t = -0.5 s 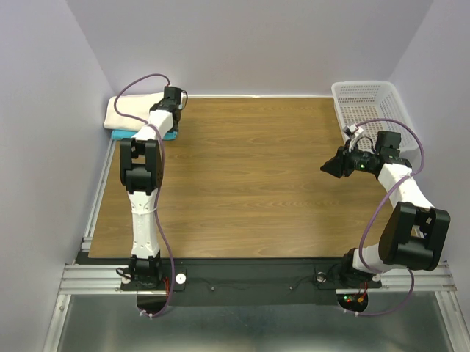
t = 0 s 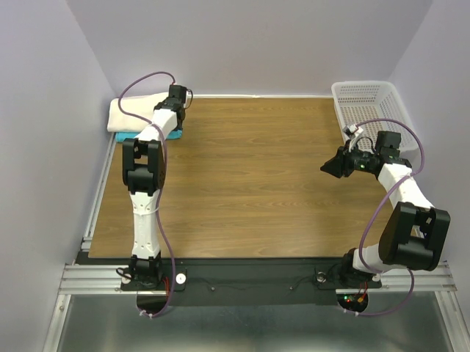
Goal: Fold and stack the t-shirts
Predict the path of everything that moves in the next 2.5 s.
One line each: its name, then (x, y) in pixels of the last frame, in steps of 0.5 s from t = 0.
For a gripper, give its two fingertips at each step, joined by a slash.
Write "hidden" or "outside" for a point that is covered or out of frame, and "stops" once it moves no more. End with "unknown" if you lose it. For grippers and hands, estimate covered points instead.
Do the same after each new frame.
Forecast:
robot's left gripper: (169, 129)/(169, 129) (177, 126)/(181, 127) (176, 104)/(190, 106) (166, 119)/(185, 120) (140, 127)/(165, 125) (140, 138)/(166, 138)
robot's right gripper: (320, 167)/(324, 164) (320, 167)/(324, 164) (324, 162)/(327, 158) (332, 152)/(337, 149) (343, 151)/(355, 147) (342, 151)/(366, 147)

